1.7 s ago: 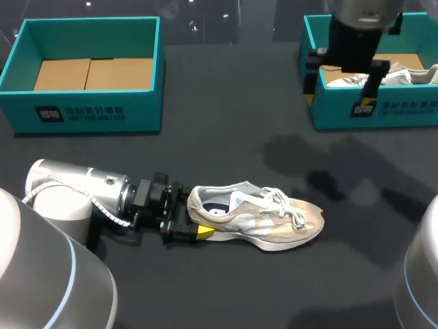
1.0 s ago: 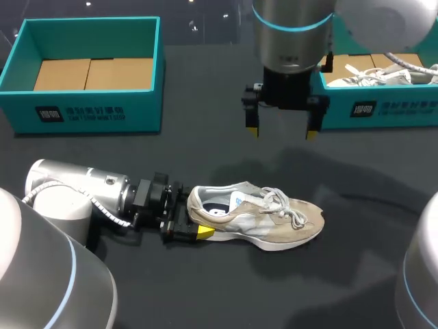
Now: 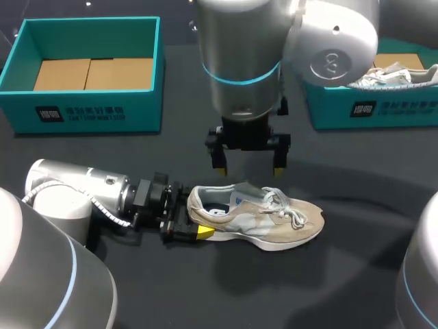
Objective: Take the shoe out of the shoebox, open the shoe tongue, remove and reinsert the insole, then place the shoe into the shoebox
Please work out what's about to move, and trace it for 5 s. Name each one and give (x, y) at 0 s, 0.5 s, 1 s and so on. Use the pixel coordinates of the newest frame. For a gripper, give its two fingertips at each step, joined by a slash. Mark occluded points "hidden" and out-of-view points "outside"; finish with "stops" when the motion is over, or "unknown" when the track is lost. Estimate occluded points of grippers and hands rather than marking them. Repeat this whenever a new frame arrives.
robot's right gripper: (226, 175)/(270, 175) (216, 195)/(258, 190) (212, 201)/(251, 193) (220, 206)/(254, 196) (226, 208)/(258, 195) (239, 213)/(264, 201) (247, 205)/(264, 198) (236, 209)/(262, 198) (242, 207)/(259, 199) (256, 202)/(257, 202) (249, 204)/(264, 200)

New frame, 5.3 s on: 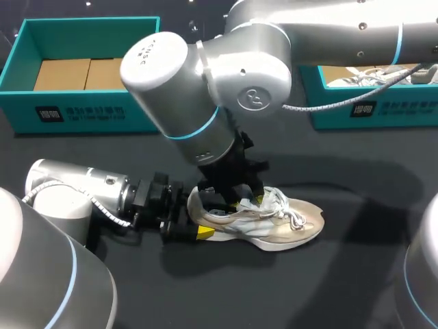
robot's right gripper: (243, 208)/(258, 203) (262, 203)/(264, 203) (279, 198)/(280, 198) (302, 199)/(303, 199) (311, 208)/(321, 208) (309, 198)/(323, 198) (273, 168)/(287, 165) (235, 167)/(235, 167) (219, 180)/(219, 179) (222, 184)/(222, 184) (216, 187)/(216, 187)

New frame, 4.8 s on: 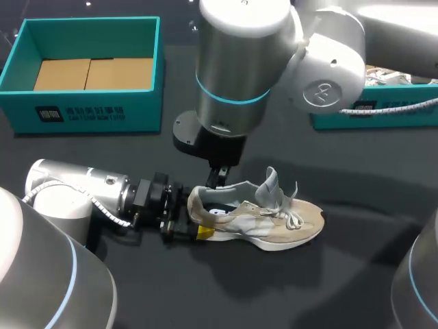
robot's right gripper: (217, 188)/(217, 187) (213, 190)/(213, 190) (216, 196)/(216, 195) (220, 206)/(220, 206) (226, 206)/(226, 206) (237, 209)/(237, 209) (247, 216)/(249, 205) (245, 223)/(246, 212) (247, 226)/(247, 224) (249, 223)/(250, 221) (256, 215)/(256, 214)

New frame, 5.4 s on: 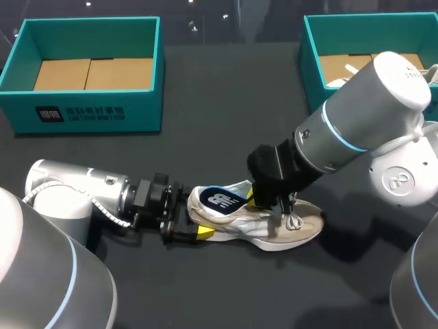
black insole with blue edge: (253, 214) (238, 208) (232, 205) (228, 203) (227, 202) (227, 202) (222, 200) (210, 193) (204, 179) (213, 161) (237, 158)
robot's right gripper: (249, 207)/(249, 206) (230, 200)/(230, 199) (223, 199)/(222, 190) (226, 200)/(225, 187) (216, 201)/(215, 188) (210, 205)/(209, 195) (207, 203)/(207, 201) (192, 196)/(192, 194) (171, 171)/(171, 169) (191, 162)/(191, 160) (227, 146)/(226, 144)

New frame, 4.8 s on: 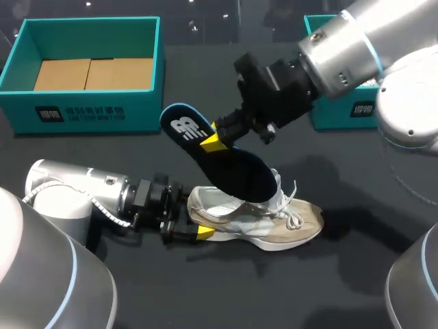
black insole with blue edge: (222, 156) (260, 160) (270, 167) (275, 168) (280, 168) (283, 169) stops
robot's left gripper: (217, 204)/(214, 231) (217, 204)/(214, 231) (217, 204)/(214, 231) (217, 204)/(214, 231) (217, 204)/(214, 231) (217, 203)/(212, 233) (207, 199)/(205, 229) (204, 199)/(202, 230) (199, 194)/(199, 226) (204, 193)/(203, 226) (204, 187)/(204, 218)
robot's right gripper: (203, 149)/(203, 148) (244, 151)/(243, 149) (256, 157)/(256, 155) (265, 157)/(264, 156) (270, 156)/(270, 154) (272, 157)/(272, 155) stops

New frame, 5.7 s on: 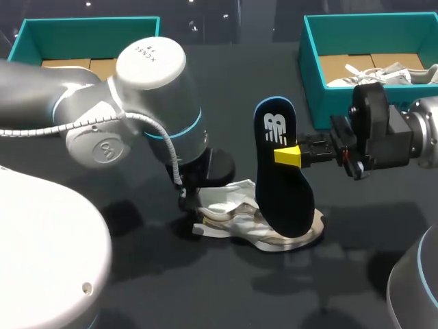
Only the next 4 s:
beige sneaker: (255, 216) (255, 216) (255, 216) (254, 215) (254, 215) (247, 202) (237, 191) (231, 188) (229, 193)
robot's left gripper: (205, 190)/(200, 223) (216, 171)/(211, 204) (240, 166)/(236, 196) (251, 179)/(248, 202) (249, 196)/(248, 197) (246, 182)/(246, 182) (241, 176)/(241, 177) (233, 170)/(232, 170) (236, 179)/(235, 179)

